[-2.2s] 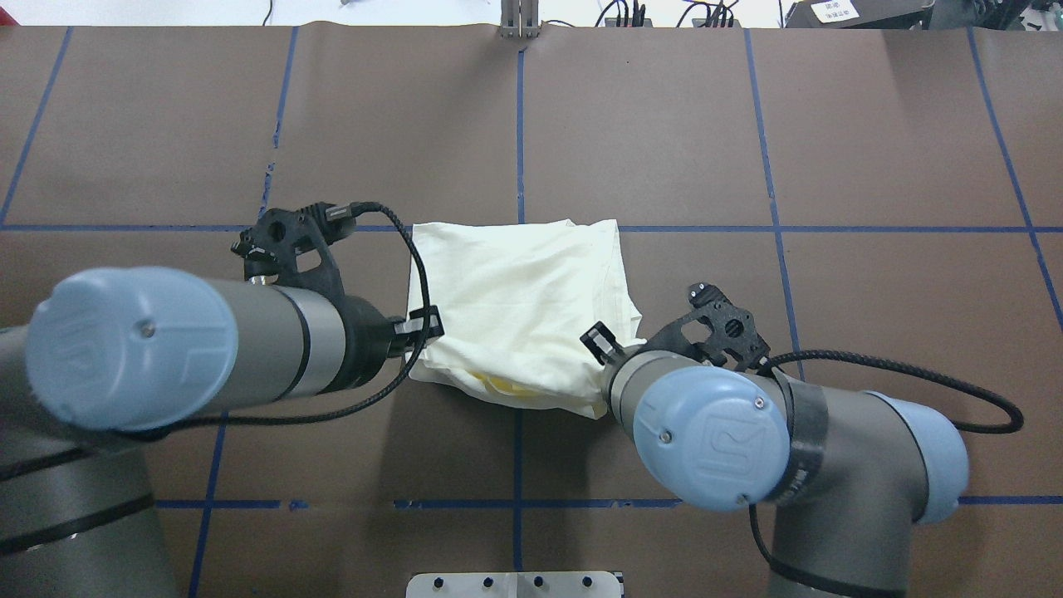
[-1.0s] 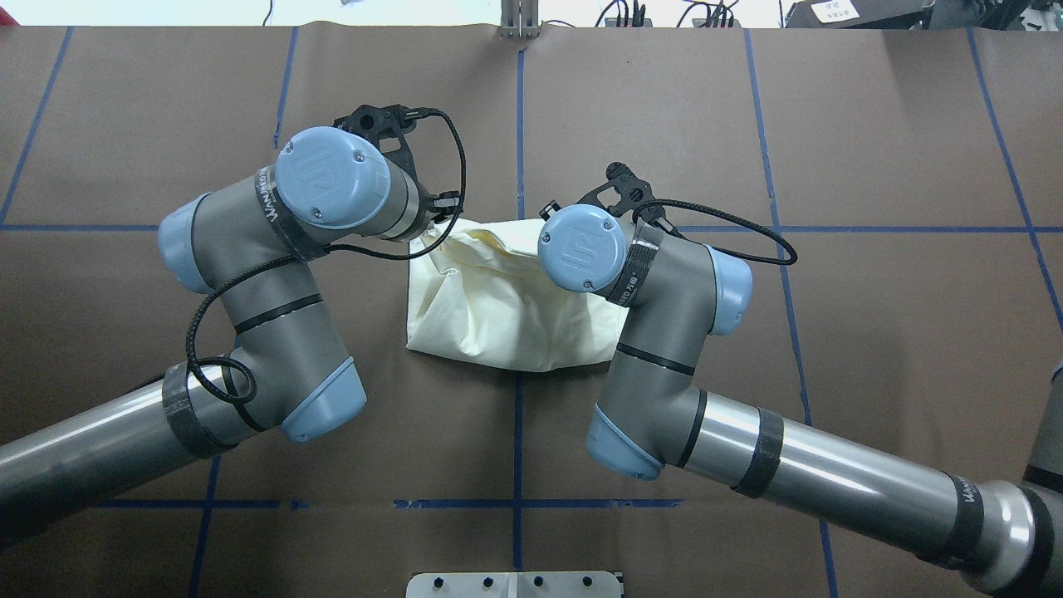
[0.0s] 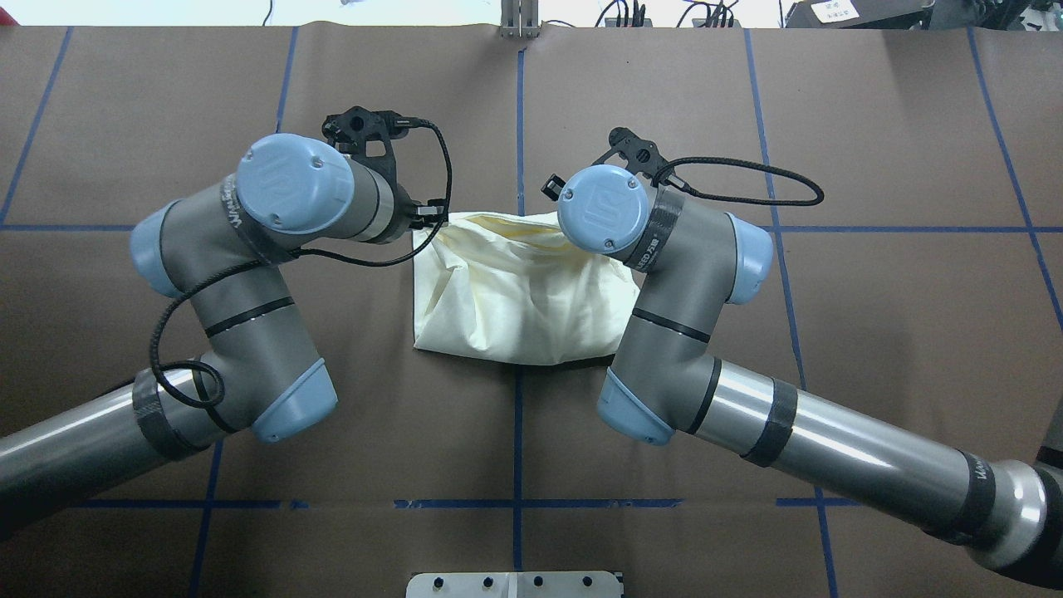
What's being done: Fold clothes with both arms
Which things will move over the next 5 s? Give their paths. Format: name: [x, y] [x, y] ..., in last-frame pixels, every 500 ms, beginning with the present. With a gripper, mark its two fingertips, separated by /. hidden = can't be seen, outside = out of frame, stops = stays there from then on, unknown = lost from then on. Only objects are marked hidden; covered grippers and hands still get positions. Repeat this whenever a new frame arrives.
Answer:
robot's left gripper: [399, 223]/[432, 221] [353, 202]/[416, 208] [353, 202]/[415, 208] [352, 202]/[415, 208] [351, 203]/[414, 208] [365, 215]/[426, 221] [404, 262]/[454, 275] [435, 273]/[475, 293] [443, 290]/[473, 308] [454, 308]/[455, 308] [432, 319]/[433, 320]
robot's right gripper: [571, 208]/[603, 233] [528, 240]/[585, 269] [525, 275]/[585, 284] [533, 254]/[592, 257] [568, 181]/[623, 187] [599, 115]/[656, 127] [595, 111]/[654, 124] [598, 114]/[656, 127] stops

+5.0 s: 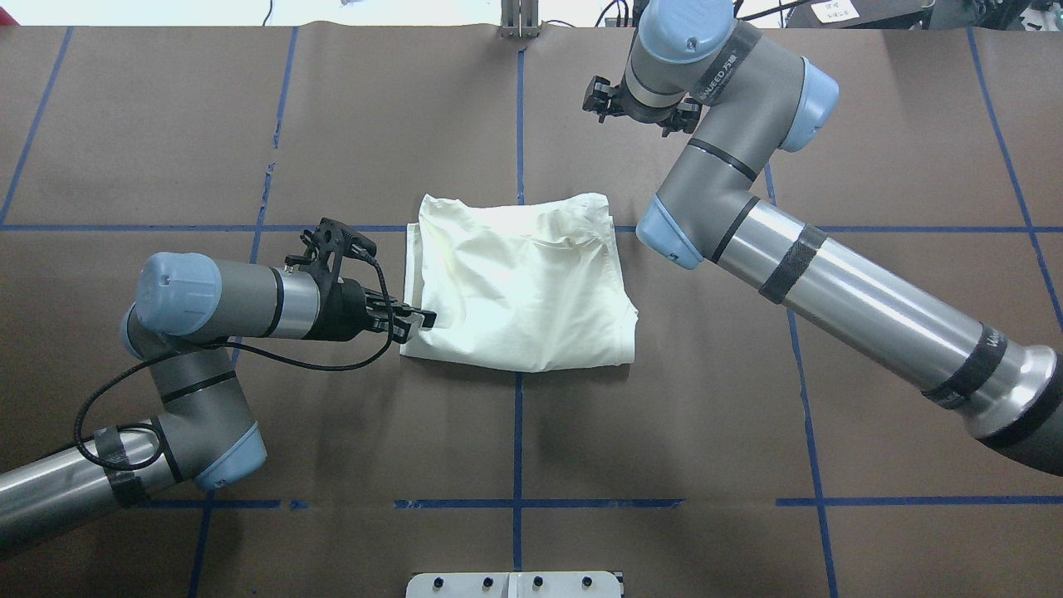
robot's left gripper: [434, 318]/[435, 319] [412, 330]/[414, 331] [393, 342]/[408, 356] [381, 346]/[401, 364] [391, 351]/[405, 362] [395, 352]/[396, 353] [394, 349]/[396, 351] [380, 328]/[402, 342] [387, 319]/[417, 327] [404, 331]/[438, 334] [395, 342]/[433, 345]

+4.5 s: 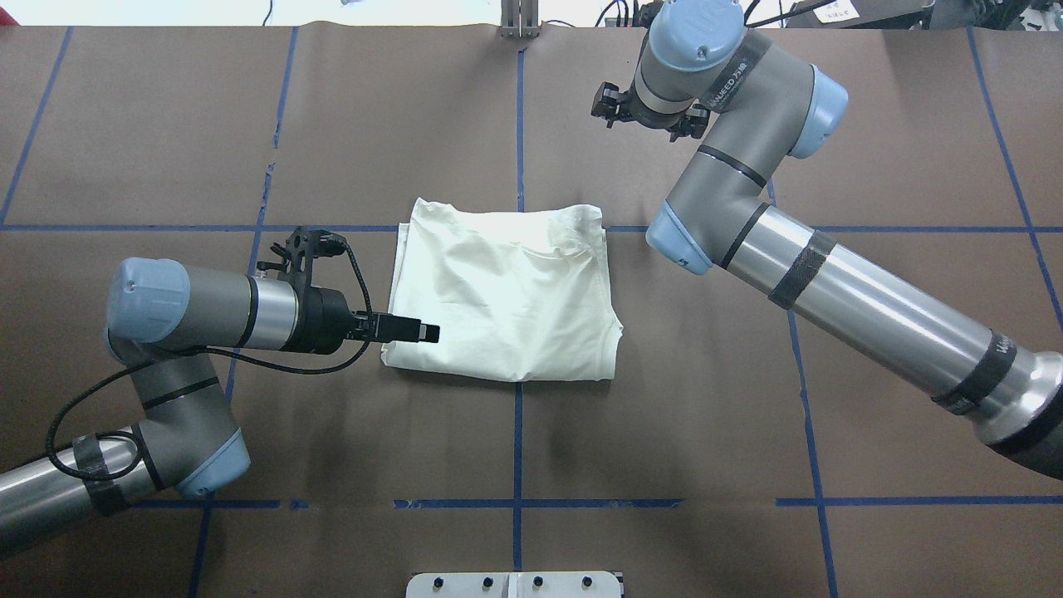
cream white shirt: [503, 294] [503, 294] [503, 294] [503, 294] [503, 294] [503, 294] [503, 294] [503, 294] [508, 289] [515, 279] [519, 275]
robot's left gripper: [403, 331]/[438, 335] [395, 343]/[433, 347] [398, 344]/[436, 347] [322, 253]/[358, 256] [259, 214]/[293, 222] [256, 215]/[289, 223] [256, 216]/[289, 225] [256, 217]/[289, 225] [256, 217]/[289, 225] [256, 217]/[290, 225] [267, 210]/[302, 215]
robot's right gripper: [612, 123]/[669, 135] [612, 123]/[670, 136] [609, 121]/[666, 134] [575, 137]/[633, 152] [535, 197]/[576, 211] [532, 223]/[559, 233] [536, 238]/[565, 250] [532, 247]/[558, 260] [550, 243]/[550, 243] [565, 222]/[565, 222] [568, 196]/[580, 202]

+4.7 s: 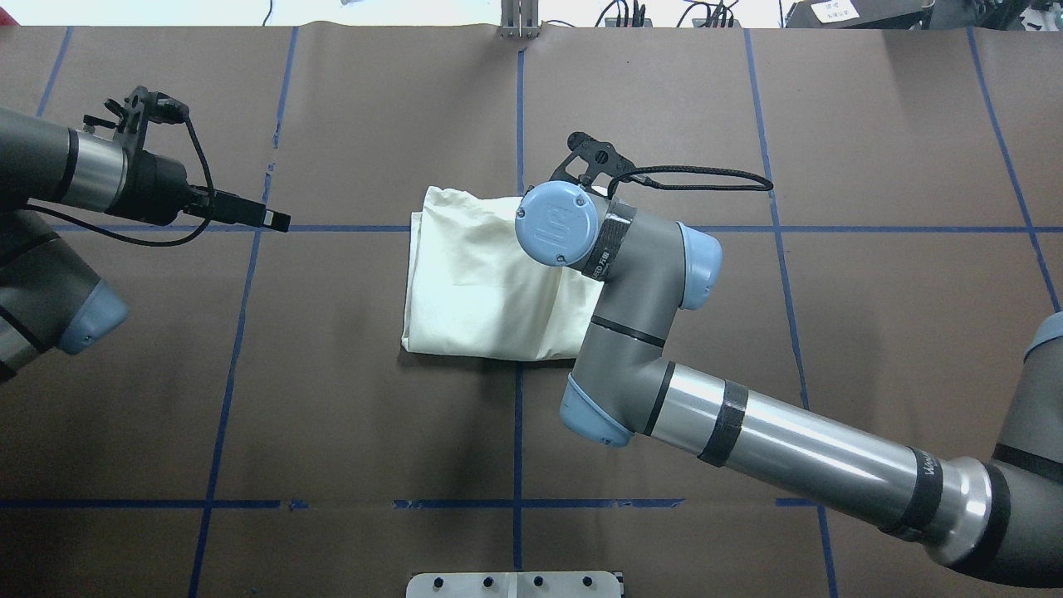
robot's left gripper: [257, 216]/[290, 225] [295, 201]/[333, 198] [429, 208]/[476, 183] [520, 223]/[569, 189] [504, 228]/[550, 195] [477, 244]/[523, 215] [477, 234]/[525, 207] [452, 202]/[501, 178] [451, 218]/[500, 195] [449, 241]/[498, 221] [455, 229]/[505, 208]
robot's right gripper: [568, 217]/[568, 217] [573, 175]/[597, 184] [611, 126]/[672, 138] [650, 119]/[712, 127] stops

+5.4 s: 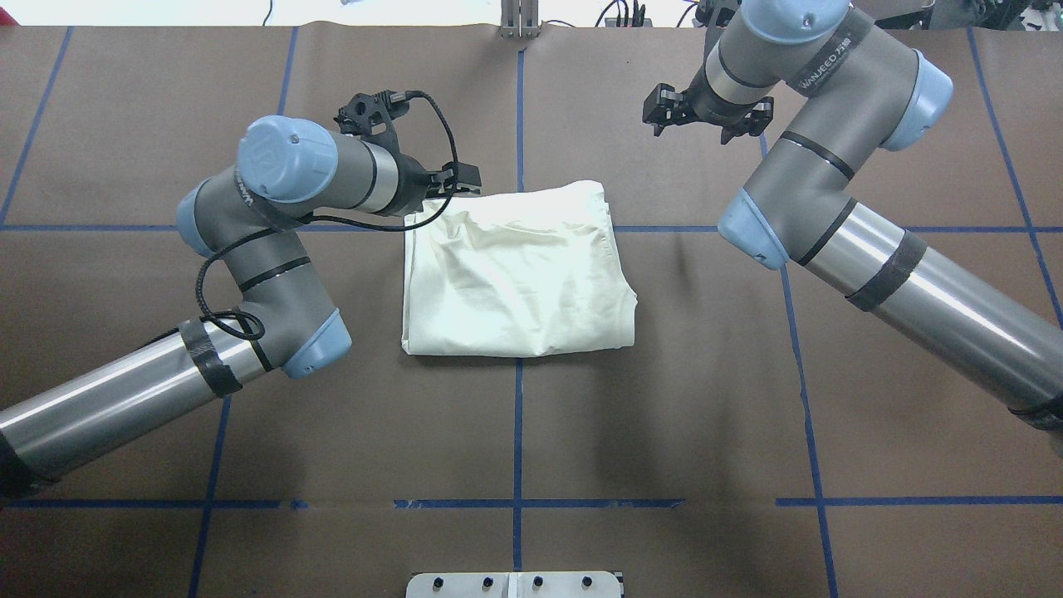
robot's left gripper: [421, 203]/[473, 189] [296, 155]/[353, 164] [92, 72]/[153, 106] outside outside outside outside outside outside outside outside
robot's right gripper: [659, 131]/[720, 138] [729, 135]/[791, 134] [938, 121]/[999, 107] outside outside outside stops

